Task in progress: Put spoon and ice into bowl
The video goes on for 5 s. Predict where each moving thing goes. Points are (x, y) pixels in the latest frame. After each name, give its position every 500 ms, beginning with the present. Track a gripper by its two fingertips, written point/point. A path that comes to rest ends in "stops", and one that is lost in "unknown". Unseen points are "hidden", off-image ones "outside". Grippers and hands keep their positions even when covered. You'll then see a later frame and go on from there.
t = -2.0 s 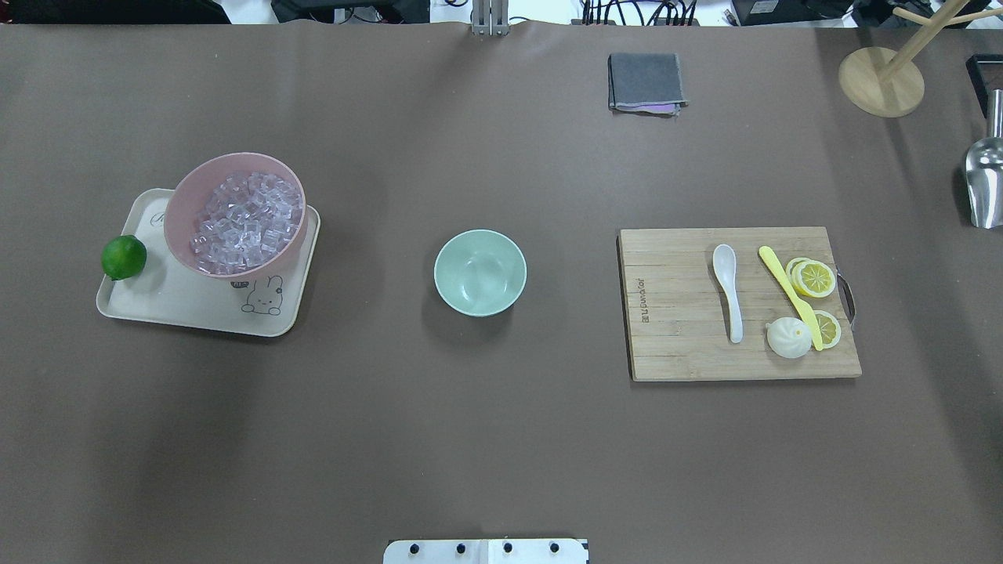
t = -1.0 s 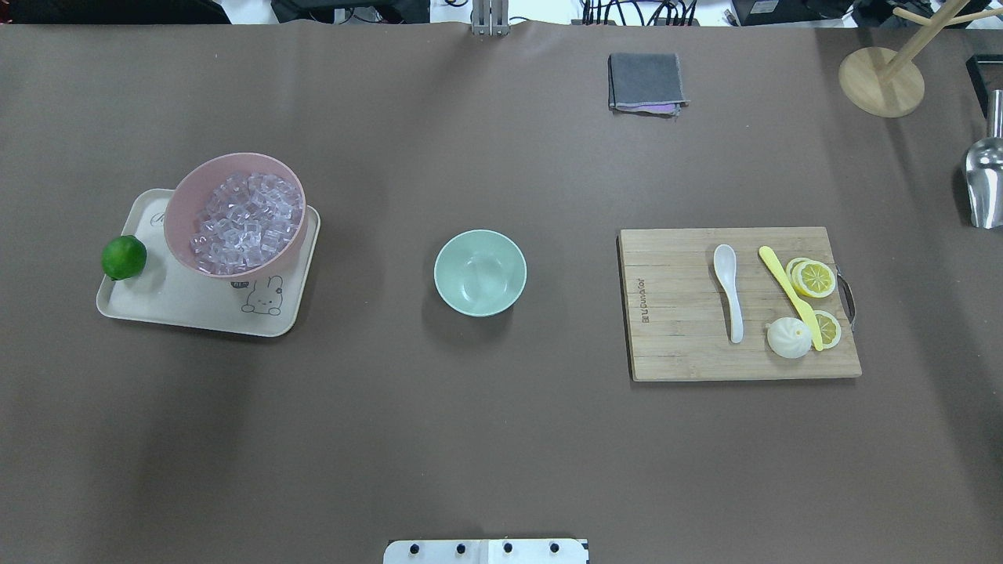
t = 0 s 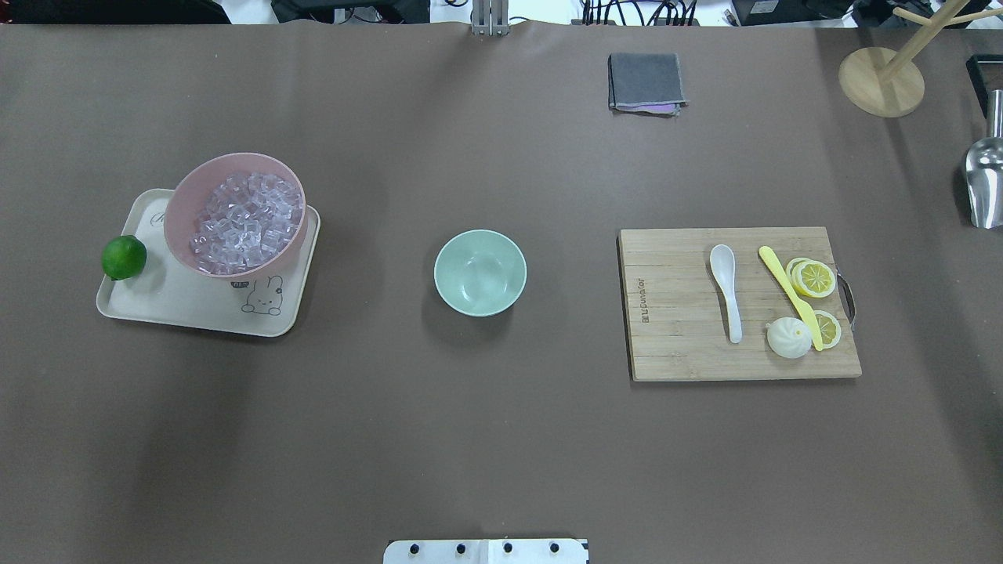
robot's left gripper: outside outside outside outside outside outside outside (36, 134)/(98, 135) (143, 144)/(201, 141) (202, 175)/(258, 175) (222, 193)/(270, 195)
robot's right gripper: outside outside outside outside outside outside outside outside (993, 188)/outside (929, 184)/(983, 193) (897, 188)/(952, 197)

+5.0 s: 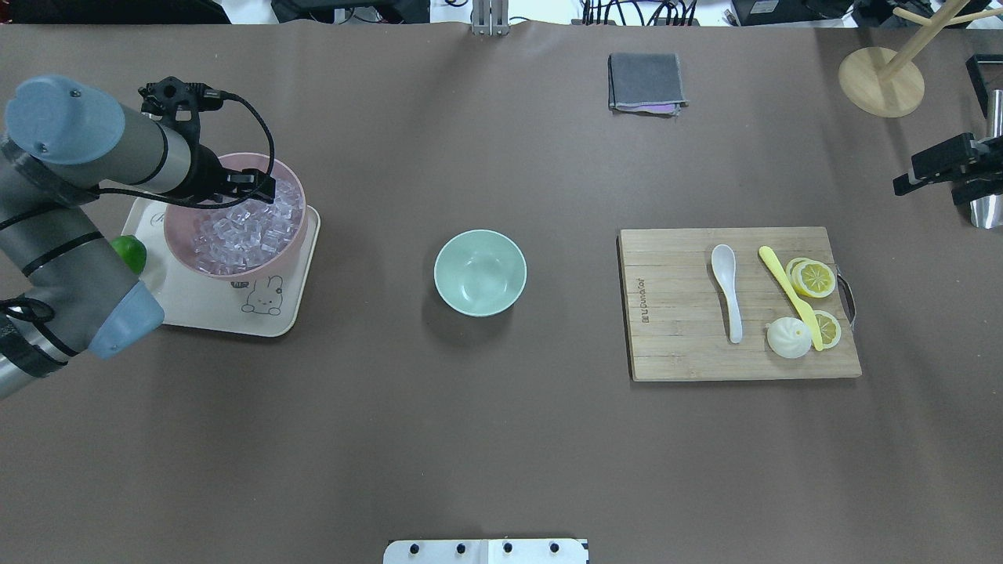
clear ice cube: (257, 213) (257, 213) (257, 213) (257, 213) (257, 213) (259, 211) (259, 171) (303, 142) (367, 177) (396, 199) (412, 214)
robot's left gripper: (221, 193)/(270, 195) (224, 196)/(262, 198) (227, 201)/(256, 202) (226, 206)/(250, 207) (241, 215)/(258, 216) (246, 209)/(259, 210) (243, 168)/(257, 168) (298, 136)/(312, 133) (364, 171)/(378, 167) (394, 198)/(408, 194) (418, 224)/(432, 220)
robot's right gripper: (898, 188)/(953, 197) (889, 182)/(944, 192) (888, 179)/(943, 189) (892, 182)/(948, 192) (895, 185)/(951, 195) (891, 179)/(947, 192) (830, 197)/(887, 205) (727, 253)/(786, 256) (711, 286)/(768, 283) (713, 296)/(765, 291) (708, 298)/(753, 292)

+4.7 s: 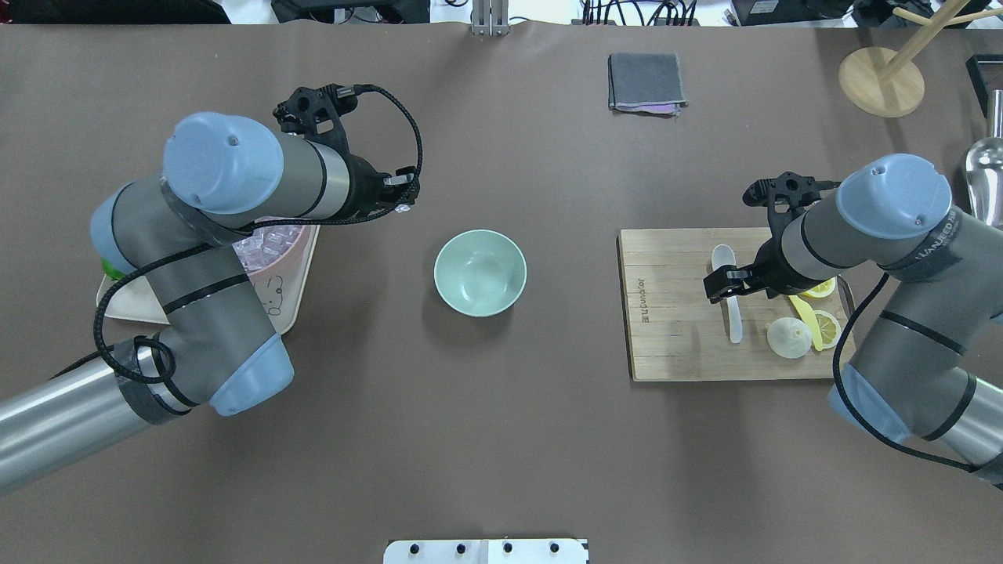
white ceramic spoon: (727, 290) (727, 290) (727, 289) (722, 281) (693, 257) (660, 247) (575, 248) (502, 255) (482, 275) (470, 291) (470, 291)
clear ice cube: (403, 205) (418, 219) (428, 229) (435, 236) (469, 268) (470, 284) (470, 285) (470, 285) hidden hidden hidden
robot's left gripper: (408, 211)/(422, 207) (418, 226)/(432, 223) (417, 228)/(430, 224) (422, 232)/(436, 228) (444, 262)/(466, 258) (430, 249)/(485, 236) (318, 167)/(382, 169) (182, 110)/(249, 123) (161, 99)/(228, 112) (157, 98)/(225, 110) (127, 83)/(196, 96)
robot's right gripper: (712, 298)/(763, 292) (707, 297)/(749, 291) (722, 293)/(735, 292) (717, 286)/(730, 285) (686, 263)/(699, 262) (656, 251)/(670, 250) (563, 251)/(578, 251) (491, 253)/(505, 252) (465, 276)/(479, 276) (461, 269)/(514, 268) (609, 202)/(674, 193)

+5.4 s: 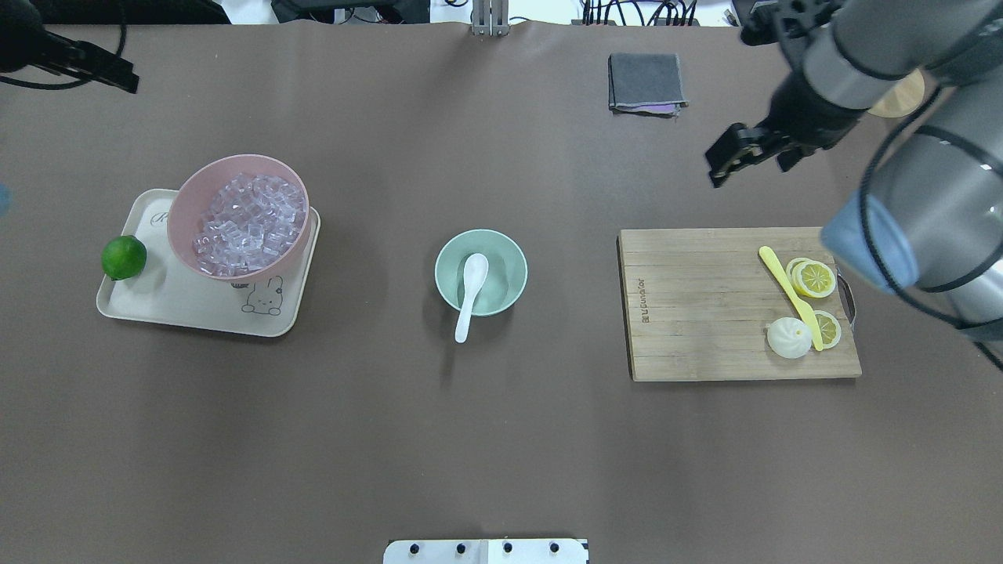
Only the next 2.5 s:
robot's left gripper: (6, 54)/(75, 72) outside outside outside outside outside
robot's right gripper: (794, 182)/(854, 164) (956, 173)/outside outside outside outside outside

